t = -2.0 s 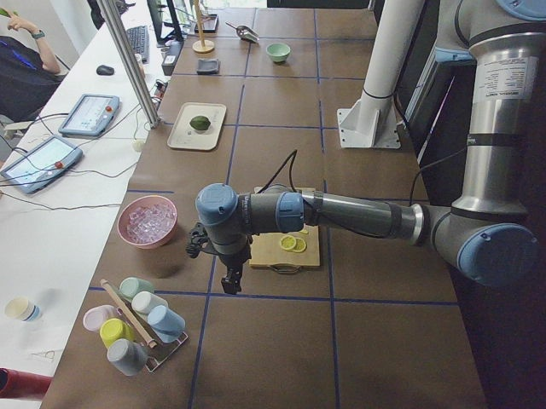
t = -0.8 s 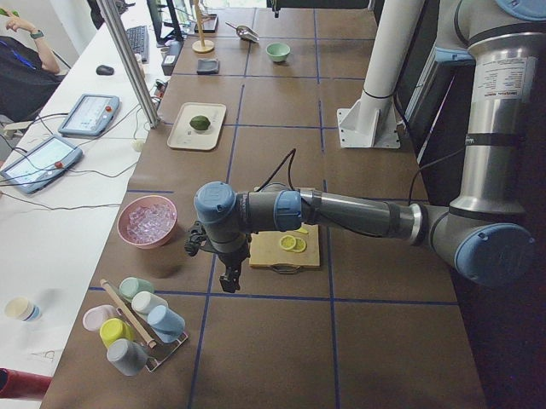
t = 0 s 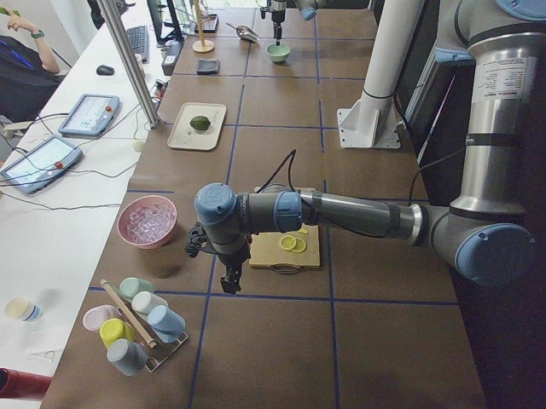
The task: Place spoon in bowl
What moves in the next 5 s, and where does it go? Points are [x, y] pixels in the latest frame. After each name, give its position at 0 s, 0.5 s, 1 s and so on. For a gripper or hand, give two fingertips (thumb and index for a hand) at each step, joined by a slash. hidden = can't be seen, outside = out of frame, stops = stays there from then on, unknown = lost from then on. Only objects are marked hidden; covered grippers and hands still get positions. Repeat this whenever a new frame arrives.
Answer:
green bowl: [278, 53] [278, 53] [278, 52] [278, 56] [277, 79] [275, 102] [275, 117] stops
left gripper: [227, 292]/[236, 291] [227, 293]/[236, 291] [227, 293]/[236, 291] [227, 292]/[236, 290] [228, 292]/[237, 290] [228, 291]/[238, 289] [227, 289]/[236, 287] [223, 285]/[233, 283] [219, 278]/[228, 277] [215, 269]/[224, 268] [212, 258]/[220, 257]
right gripper: [278, 46]/[278, 43] [278, 48]/[278, 46] [277, 47]/[277, 45] [276, 50]/[277, 49] [277, 73]/[277, 71] [277, 95]/[278, 94] [275, 108]/[277, 106] [269, 104]/[272, 101] [262, 88]/[265, 86] [254, 57]/[257, 55] [248, 32]/[250, 30]
person's hand: [11, 14]/[8, 27] [11, 13]/[7, 26] [10, 10]/[7, 23] [9, 9]/[6, 21] [9, 11]/[4, 21] stops

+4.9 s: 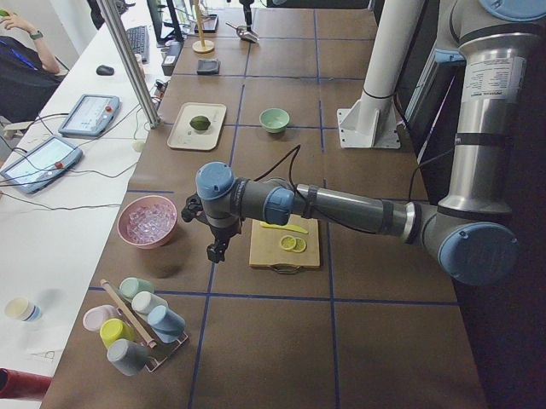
white spoon: hidden hidden [273, 196] [273, 196] [273, 196] [273, 196] [273, 196] [272, 190] [270, 184] [269, 177] [272, 159]
left gripper: [212, 262]/[220, 261] [213, 242]/[222, 241] [218, 230]/[227, 229] [233, 221]/[241, 221] [248, 213]/[255, 213] [263, 205]/[269, 206] [265, 203]/[270, 205] [265, 196]/[270, 197] [265, 187]/[270, 189] [265, 178]/[270, 180] [270, 158]/[274, 160]

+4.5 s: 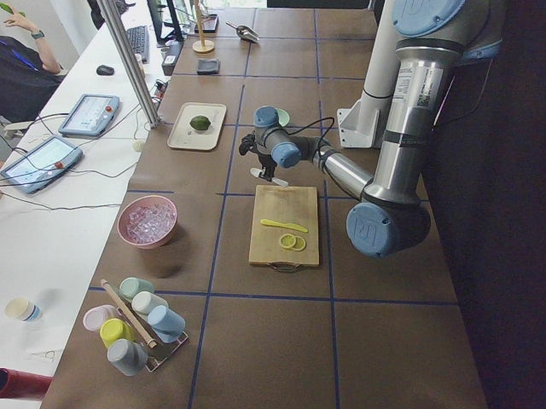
white spoon: [269, 177] [272, 159] [276, 141] [280, 123] stops
left gripper: [265, 179]/[270, 181] [269, 159]/[274, 161] [274, 139]/[278, 141] [278, 119]/[282, 121] [261, 144]/[266, 145] [243, 172]/[249, 174] [228, 203]/[235, 204] [240, 248]/[245, 247] [253, 293]/[254, 290] [259, 313]/[259, 309] [259, 314]/[260, 311]

